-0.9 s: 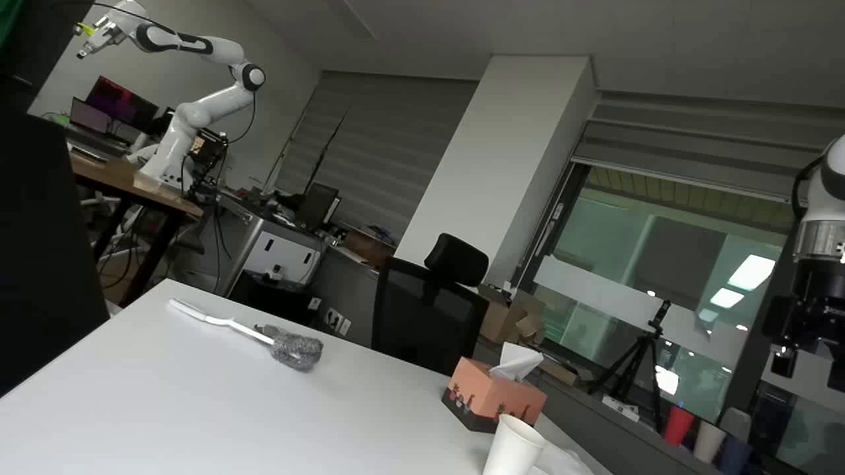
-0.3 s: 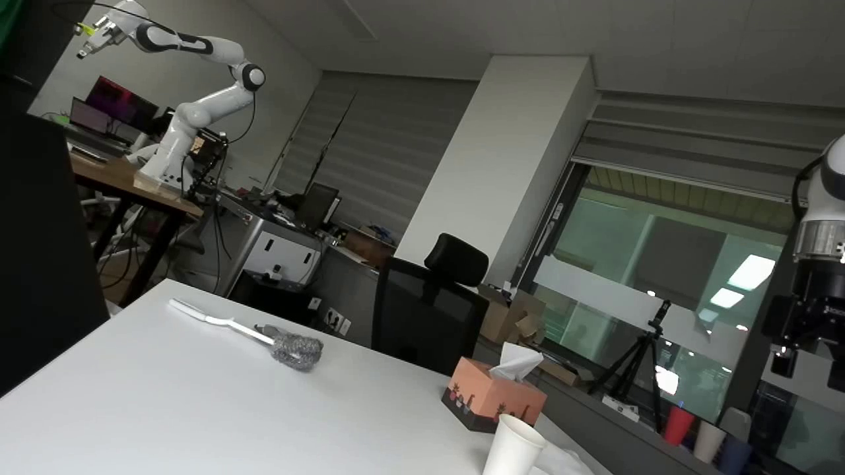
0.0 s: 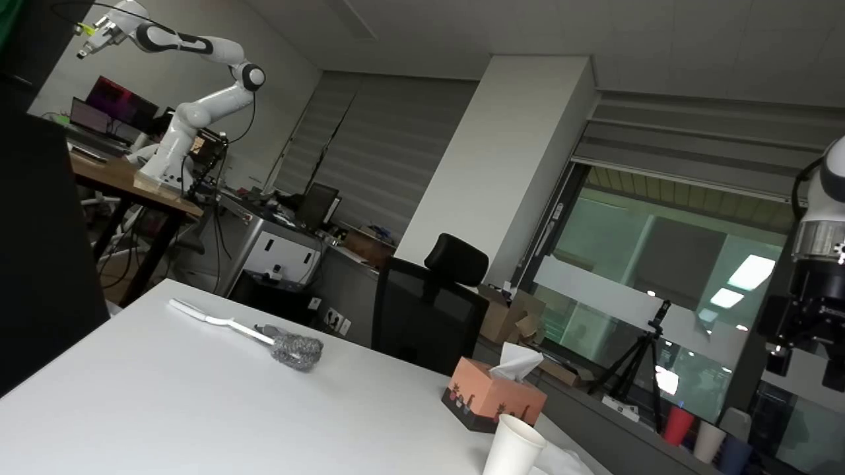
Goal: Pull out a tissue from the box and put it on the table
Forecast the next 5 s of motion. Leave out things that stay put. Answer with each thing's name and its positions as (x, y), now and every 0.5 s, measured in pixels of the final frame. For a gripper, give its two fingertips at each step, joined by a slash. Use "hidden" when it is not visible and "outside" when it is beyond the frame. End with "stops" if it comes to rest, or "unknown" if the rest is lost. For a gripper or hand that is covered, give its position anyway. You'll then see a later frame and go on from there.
white tissue: (516, 364) (516, 364) (516, 364) (516, 364) (516, 364) (516, 364) (516, 364) (516, 364) (520, 364) (525, 364) (557, 362)
gripper: (829, 384)/(778, 372) (764, 388)/(712, 373) (692, 389)/(645, 370) (637, 370)/(601, 347) (623, 367)/(590, 344) (617, 371)/(584, 348) (575, 378)/(546, 354) (552, 376)/(532, 356) (544, 372)/(537, 366) (548, 365)/(548, 365) (587, 335)/(586, 335)

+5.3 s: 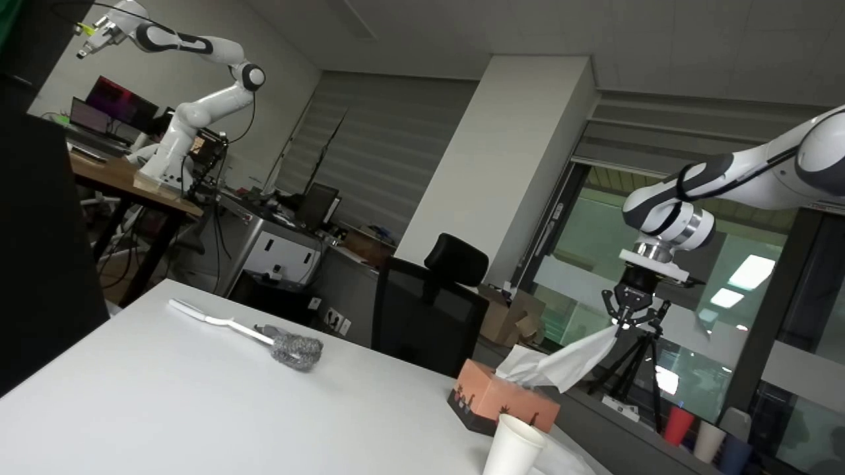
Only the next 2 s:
white tissue: (574, 362) (636, 425) (638, 458) (603, 466) (588, 466)
gripper: (613, 335)/(613, 335) (663, 385)/(662, 385) (657, 432)/(656, 432) (606, 431)/(593, 428) (591, 405)/(563, 390)

